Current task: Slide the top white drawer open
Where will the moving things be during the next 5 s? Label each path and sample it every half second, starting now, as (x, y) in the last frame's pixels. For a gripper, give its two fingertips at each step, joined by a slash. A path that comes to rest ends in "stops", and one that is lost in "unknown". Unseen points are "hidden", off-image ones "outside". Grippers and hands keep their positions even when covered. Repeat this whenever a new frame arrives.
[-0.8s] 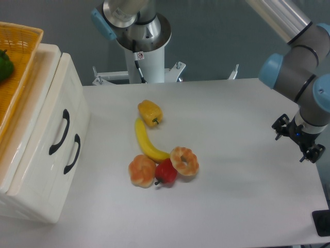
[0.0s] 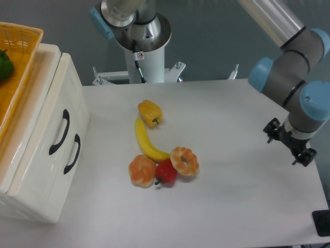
gripper: (296, 163)/(273, 143) (257, 148)/(234, 130) (212, 144)/(186, 128) (163, 147)/(134, 134) (129, 142)/(99, 129) (111, 143)/(79, 131) (97, 142)/(65, 130) (93, 142)/(61, 130) (92, 143)/(61, 132) (93, 144)/(62, 133) (98, 145)/(68, 134)

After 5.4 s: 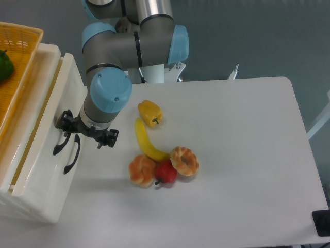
top white drawer: (19, 128) (21, 128) (24, 128) (31, 130) (39, 131) (45, 132) (51, 133) (57, 134) (64, 135) (70, 135) (72, 136)
gripper: (98, 145)/(68, 134) (100, 146)/(69, 135) (102, 147)/(72, 136) (112, 148)/(81, 138) (122, 147)/(91, 139) (128, 148)/(97, 140) (133, 148)/(102, 141) (140, 150)/(108, 142) (149, 150)/(118, 143) (156, 150)/(126, 143) (158, 151)/(127, 143)

